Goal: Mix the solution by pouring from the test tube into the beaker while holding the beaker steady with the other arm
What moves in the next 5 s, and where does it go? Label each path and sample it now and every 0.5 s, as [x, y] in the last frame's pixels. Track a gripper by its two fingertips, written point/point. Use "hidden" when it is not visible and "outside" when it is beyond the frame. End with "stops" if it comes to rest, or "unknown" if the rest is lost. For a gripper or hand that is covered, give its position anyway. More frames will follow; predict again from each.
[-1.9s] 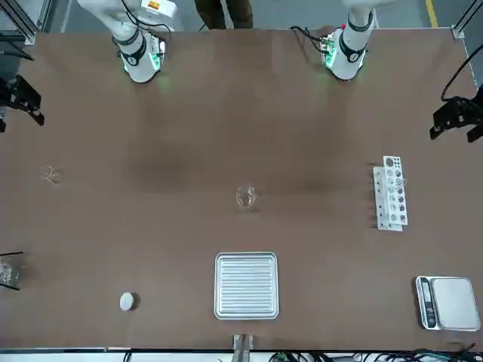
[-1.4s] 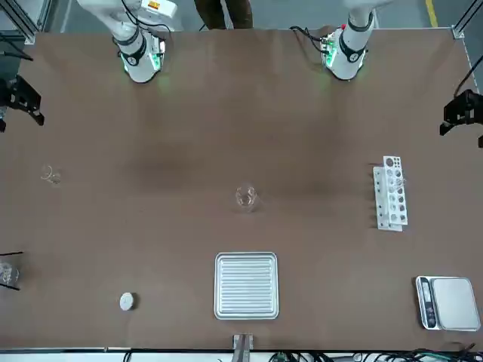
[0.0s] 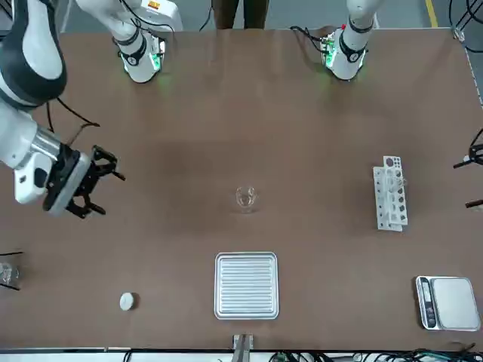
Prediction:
left gripper: [125, 179]/[105, 213] [154, 183]/[139, 215] [183, 187]/[172, 218] [208, 187]/[201, 216] [221, 184]/[215, 212] [229, 182]/[225, 210] [235, 183]/[231, 211] [237, 186]/[231, 214] [238, 189]/[231, 217] [238, 190]/[233, 218] [239, 188]/[235, 217]
right gripper: [454, 167]/[466, 205] [438, 165]/[445, 200] [422, 163]/[425, 195] [407, 164]/[408, 192] [399, 170]/[401, 192] [396, 175]/[397, 193] [394, 178]/[395, 194] [393, 180]/[394, 192] stops

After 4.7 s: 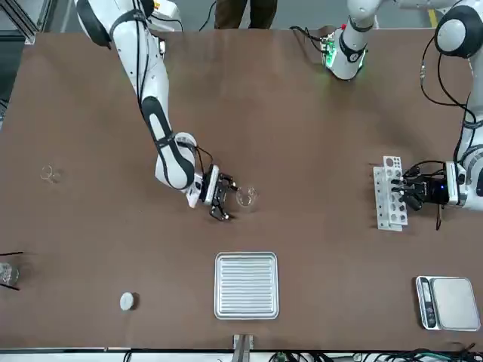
left gripper: [239, 189]/[233, 218] [240, 187]/[237, 216] [242, 186]/[239, 214] [243, 185]/[240, 213] [244, 184]/[242, 213] [245, 184]/[243, 213] [246, 184]/[244, 213] [246, 185]/[246, 212] stops
right gripper: [392, 181]/[392, 190] [393, 180]/[393, 189] [396, 179]/[396, 187] [397, 178]/[397, 186] [398, 177]/[399, 185] [399, 176]/[400, 184] [400, 175]/[401, 183] stops

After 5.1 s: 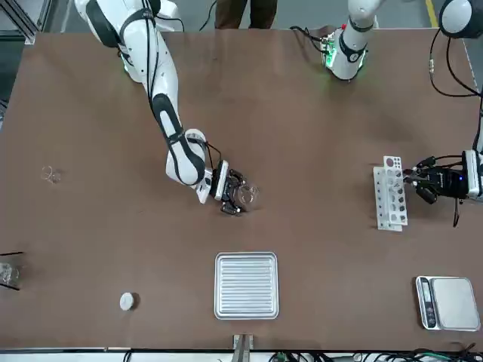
clear glass test tube: [401, 180] [401, 179] [400, 178] [399, 177] [394, 178] [374, 186] [353, 193] [329, 187] [302, 183] [289, 183] [281, 185]
right gripper: [403, 172]/[404, 180] [403, 170]/[404, 179] [402, 168]/[403, 177] [402, 166]/[402, 174] [397, 166]/[397, 175] [374, 175]/[373, 184] [352, 184]/[349, 193] [324, 179]/[322, 188] [294, 176]/[293, 185] [279, 177]/[278, 186] [268, 179]/[267, 187]

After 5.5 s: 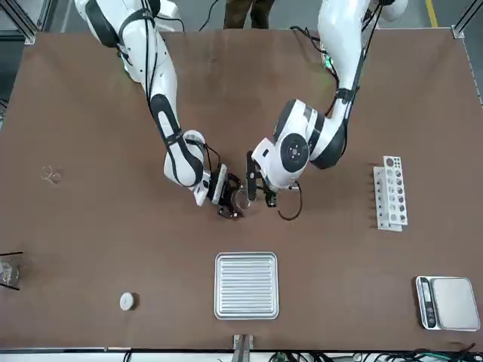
clear glass test tube: [272, 187] [271, 190] [271, 193] [271, 196] [271, 198] [271, 200] [270, 201] [271, 204] [270, 205] [268, 207] [267, 209]
right gripper: [257, 181]/[257, 189] [256, 185]/[256, 193] [255, 189]/[255, 196] [255, 193]/[255, 199] [255, 195]/[255, 202] [254, 196]/[254, 203] [254, 197]/[253, 204] [254, 198]/[253, 205] [253, 199]/[252, 207] stops

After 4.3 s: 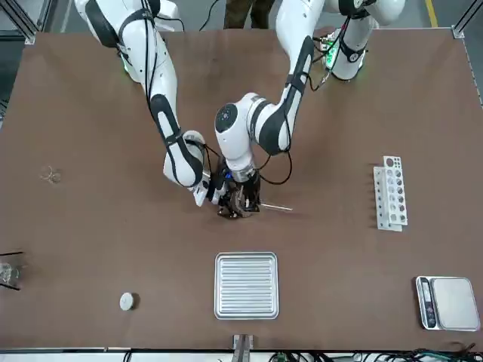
clear glass test tube: [269, 206] [268, 208] [267, 209] [266, 210] [269, 211] [283, 217] [299, 220] [325, 210] [355, 189] [368, 170] [383, 157]
left gripper: [245, 194]/[242, 216] [245, 194]/[242, 216] [245, 194]/[242, 216] [245, 194]/[242, 216] [244, 195]/[241, 218] [244, 195]/[241, 218] [244, 196]/[240, 219] [244, 196]/[240, 219] [243, 196]/[239, 220] [242, 195]/[237, 221] [241, 194]/[235, 223]
right gripper: [252, 200]/[251, 207] [252, 201]/[250, 209] [251, 202]/[249, 210] [251, 203]/[249, 210] [252, 205]/[251, 213] [266, 212]/[266, 220] [283, 215]/[283, 224] [315, 204]/[315, 214] [350, 179]/[349, 189] [366, 156]/[364, 166] [384, 140]/[381, 149]

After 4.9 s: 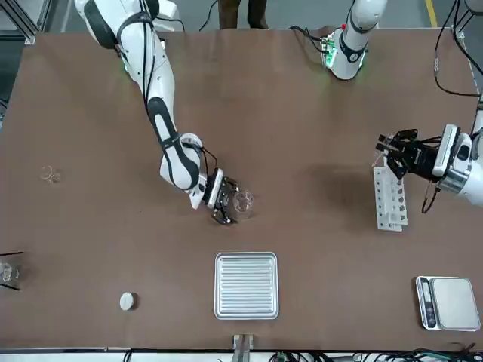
clear glass test tube: [379, 155] [397, 165] [406, 177] [406, 184] [405, 186] [404, 187] [404, 187] [404, 186] [402, 183] stops
left gripper: [241, 194]/[236, 222] [237, 197]/[230, 226] [232, 200]/[223, 228] [226, 202]/[215, 231] [218, 205]/[208, 234] [211, 207]/[200, 236] [205, 210]/[191, 239] [198, 219]/[180, 244] [192, 225]/[172, 248] [184, 228]/[161, 247] [174, 230]/[150, 245]
right gripper: [380, 138]/[377, 147] [401, 148]/[399, 157] [412, 162]/[411, 171] [411, 171]/[411, 180] [410, 174]/[410, 183] [408, 175]/[408, 184] [408, 176]/[408, 185] [408, 175]/[408, 184] [406, 173]/[406, 181] stops

